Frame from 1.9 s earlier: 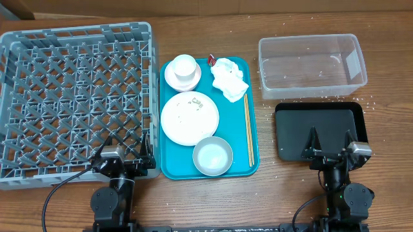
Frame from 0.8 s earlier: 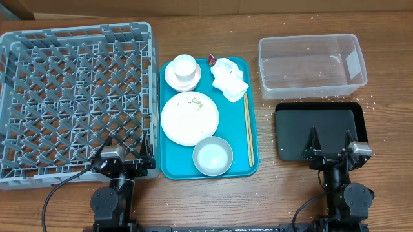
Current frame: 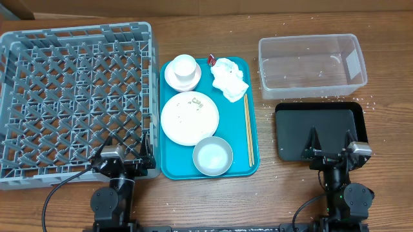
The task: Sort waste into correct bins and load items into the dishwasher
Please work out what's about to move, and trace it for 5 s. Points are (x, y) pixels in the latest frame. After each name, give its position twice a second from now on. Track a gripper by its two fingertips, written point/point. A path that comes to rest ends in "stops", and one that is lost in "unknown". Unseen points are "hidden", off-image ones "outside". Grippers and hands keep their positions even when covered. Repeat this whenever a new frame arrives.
robot's left gripper: (110, 137)/(143, 134) (110, 137)/(143, 134) (110, 137)/(143, 134) (110, 137)/(143, 134) (110, 136)/(142, 133) (148, 131)/(161, 147) (139, 136)/(164, 146) (135, 112)/(165, 111) (144, 104)/(180, 104) (172, 110)/(208, 114) (182, 104)/(218, 110)

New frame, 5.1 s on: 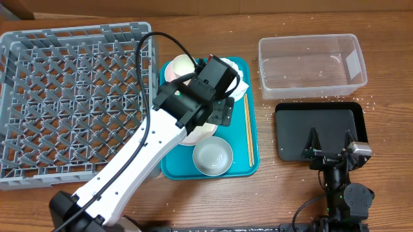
white cup: (185, 68) (185, 68) (185, 68) (185, 68) hidden hidden hidden hidden hidden (105, 44) (101, 56)
robot's left gripper: (188, 101)/(221, 107) (215, 68)/(241, 73) (224, 68)/(244, 71) (178, 54)/(202, 55) (181, 60)/(200, 65) (186, 70)/(199, 75) (189, 70)/(196, 73) (192, 71)/(192, 71) (181, 44)/(182, 44) (100, 39)/(101, 39) (92, 51)/(92, 51)

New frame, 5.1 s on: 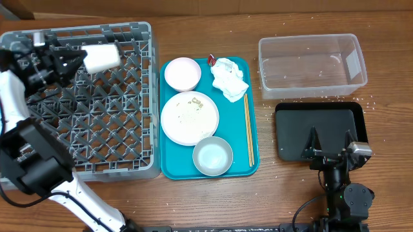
white cup: (101, 58) (91, 65) (91, 64) (94, 59) (91, 58) (87, 62) (86, 67) (86, 72) stops
robot's left gripper: (85, 53)/(85, 53) (73, 60)/(73, 60) (78, 62)/(78, 62) (90, 55)/(90, 55) (78, 64)/(78, 63) (81, 78)/(80, 70) (43, 80)/(49, 65) (95, 42)/(95, 42) (87, 52)/(87, 52) (89, 52)/(89, 52) (87, 59)/(87, 59)

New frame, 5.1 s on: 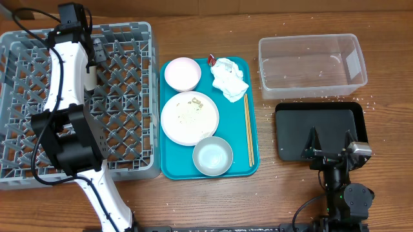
robot's left gripper: (88, 60)/(88, 60) (75, 68)/(75, 68) (68, 40)/(69, 40) (82, 62)/(82, 62) (77, 73)/(77, 73) (63, 61)/(64, 60) (95, 66)/(123, 47) (166, 96)/(203, 95) (201, 131)/(220, 132) (224, 153)/(240, 154) (221, 164)/(234, 166)

